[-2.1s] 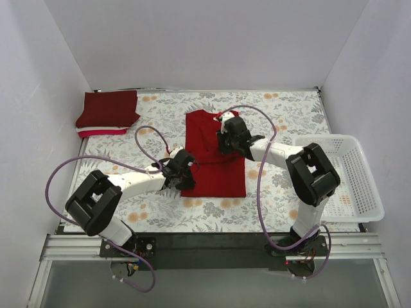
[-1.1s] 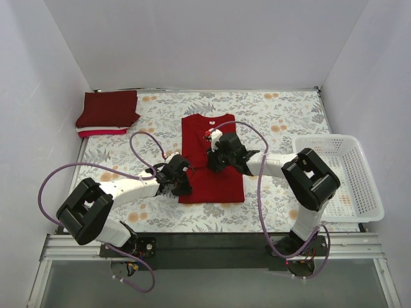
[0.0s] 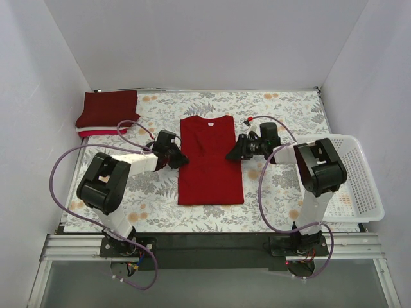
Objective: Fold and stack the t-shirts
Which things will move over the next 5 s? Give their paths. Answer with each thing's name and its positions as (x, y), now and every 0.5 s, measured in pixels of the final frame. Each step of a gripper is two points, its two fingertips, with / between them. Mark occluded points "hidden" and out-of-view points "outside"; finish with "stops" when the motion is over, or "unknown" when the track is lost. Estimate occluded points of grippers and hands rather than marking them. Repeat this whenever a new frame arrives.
red t-shirt: (210, 162) (209, 160) (209, 160) (209, 160) (209, 160) (209, 160) (210, 165) (211, 183) (214, 187) (214, 181) (213, 176)
robot's left gripper: (188, 161)/(188, 161) (180, 152)/(183, 150) (176, 189)/(188, 184) (173, 202)/(182, 199) (181, 202)/(181, 202) (181, 202)/(181, 202) (182, 202)/(182, 202) (185, 246)/(185, 246) (185, 189)/(185, 189) (179, 165)/(179, 165) (182, 158)/(182, 158)
robot's right gripper: (226, 156)/(228, 157) (233, 153)/(235, 154) (238, 183)/(247, 182) (240, 194)/(250, 193) (239, 201)/(250, 199) (237, 201)/(246, 200) (241, 202)/(241, 202) (246, 246)/(246, 246) (248, 191)/(248, 191) (249, 162)/(249, 162) (242, 154)/(242, 154)

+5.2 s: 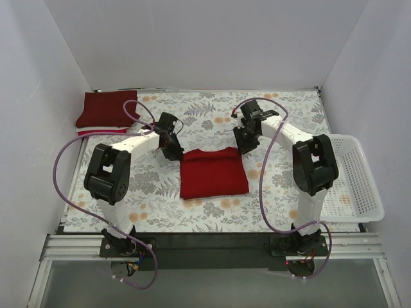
robot's left gripper: (181, 158)/(182, 158) (182, 151)/(190, 147) (189, 152)/(194, 149) (185, 145)/(192, 140) (189, 186)/(191, 185) (174, 177)/(180, 172) (146, 160)/(161, 153) (134, 166)/(150, 155) (133, 168)/(147, 156) (140, 170)/(154, 158) (161, 179)/(171, 165)
robot's right gripper: (239, 154)/(243, 153) (235, 150)/(242, 148) (225, 151)/(229, 151) (235, 145)/(238, 147) (229, 181)/(231, 182) (223, 176)/(225, 176) (203, 185)/(206, 186) (176, 174)/(185, 168) (181, 197)/(189, 185) (187, 188)/(188, 186) (190, 183)/(190, 183)

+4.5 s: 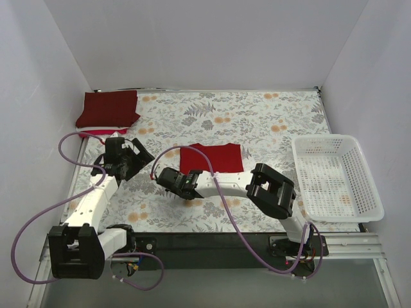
red t-shirt: (211, 168) (211, 169) (210, 170) (210, 170) (194, 154) (170, 127) (155, 111) (142, 105) (127, 101) (117, 100) (113, 102)
robot's left gripper: (140, 170)/(154, 158) (161, 179)/(172, 165) (182, 184)/(190, 171) (188, 178)/(188, 178) (170, 153)/(170, 153) (150, 112)/(150, 112) (137, 95)/(137, 95) (129, 87)/(129, 87) (111, 86)/(112, 86) (91, 86)/(91, 86) (81, 104)/(87, 104)
robot's right gripper: (187, 188)/(188, 186) (190, 183)/(190, 183) (189, 185)/(189, 185) (187, 188)/(189, 186) (212, 182)/(229, 171) (236, 186)/(256, 178) (238, 189)/(257, 180) (236, 185)/(255, 175) (235, 183)/(254, 173) (234, 184)/(253, 173) (234, 188)/(253, 176)

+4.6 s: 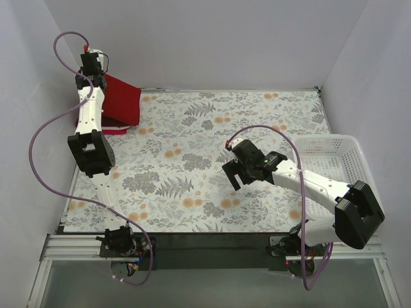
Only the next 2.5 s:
red t-shirt: (116, 99) (112, 102) (109, 105) stops
robot's left gripper: (90, 88)/(90, 88) (75, 106)/(90, 107) (95, 95)/(113, 87) (129, 132)/(148, 124) (83, 179)/(99, 165) (86, 177)/(101, 163)
robot's right gripper: (234, 184)/(253, 173) (235, 188)/(253, 176) (238, 178)/(259, 170) (272, 155)/(298, 156) (300, 165)/(326, 168) (299, 165)/(325, 168)

